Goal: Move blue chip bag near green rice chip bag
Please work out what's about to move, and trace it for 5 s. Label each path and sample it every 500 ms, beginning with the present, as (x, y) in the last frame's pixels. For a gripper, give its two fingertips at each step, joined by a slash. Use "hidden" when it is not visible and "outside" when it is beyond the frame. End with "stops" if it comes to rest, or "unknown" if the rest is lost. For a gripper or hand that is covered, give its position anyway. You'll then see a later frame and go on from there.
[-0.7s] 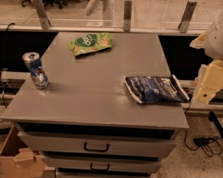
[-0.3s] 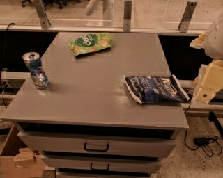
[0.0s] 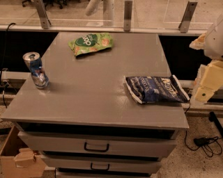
blue chip bag: (156, 89) (156, 89) (156, 89) (156, 89) (156, 89) (156, 89) (161, 78) (177, 50) (178, 38) (165, 33) (143, 23)
robot gripper with yellow fingers: (195, 105)/(190, 46) (185, 105)/(180, 55) (173, 107)/(170, 63) (162, 107)/(160, 70) (155, 102)/(155, 78) (152, 98)/(153, 83) (157, 84)/(162, 70) (172, 55)/(180, 38) (173, 43)/(181, 26) (161, 38)/(169, 22) (140, 29)/(145, 15)

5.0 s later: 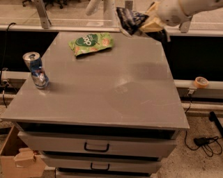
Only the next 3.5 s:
blue chip bag: (143, 23) (139, 29) (135, 35) (132, 43) (132, 47) stops
robot gripper with yellow fingers: (140, 29)/(145, 15) (136, 34)/(141, 21) (133, 39)/(137, 27) (129, 45)/(132, 32) (128, 54)/(132, 27) (130, 56)/(138, 17) (155, 35)/(164, 6) (177, 17)/(186, 0)

